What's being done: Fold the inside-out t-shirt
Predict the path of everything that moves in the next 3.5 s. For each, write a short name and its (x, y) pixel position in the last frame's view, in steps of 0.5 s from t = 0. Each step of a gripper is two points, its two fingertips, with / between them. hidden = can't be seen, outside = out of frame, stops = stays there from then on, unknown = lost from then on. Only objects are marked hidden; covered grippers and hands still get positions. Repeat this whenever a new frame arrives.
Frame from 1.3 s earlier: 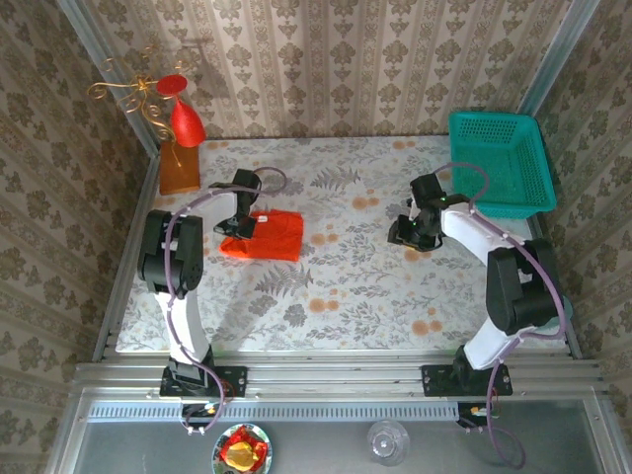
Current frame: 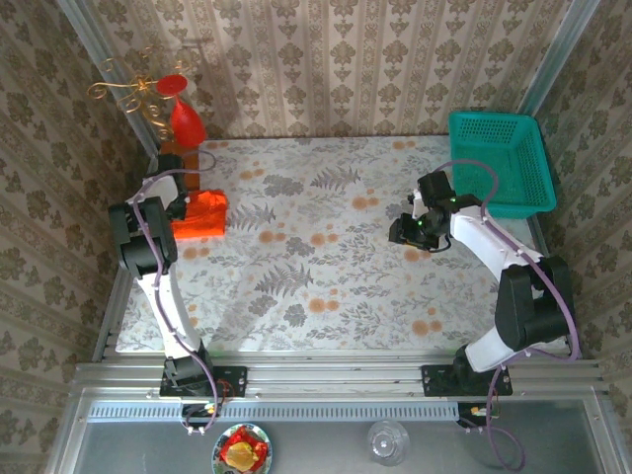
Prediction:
robot's left gripper: (160, 218)/(161, 218) (143, 207)/(158, 211) (152, 197)/(157, 196) (159, 222)/(163, 220) (208, 218)/(214, 215) (189, 238)/(220, 227) (179, 244)/(214, 241) (190, 227)/(223, 226)
robot's right gripper: (393, 239)/(406, 243) (393, 239)/(406, 242) (392, 239)/(405, 243) (391, 245)/(404, 248) (396, 246)/(411, 250) (413, 230)/(448, 238) (425, 234)/(461, 236) (429, 219)/(463, 222)

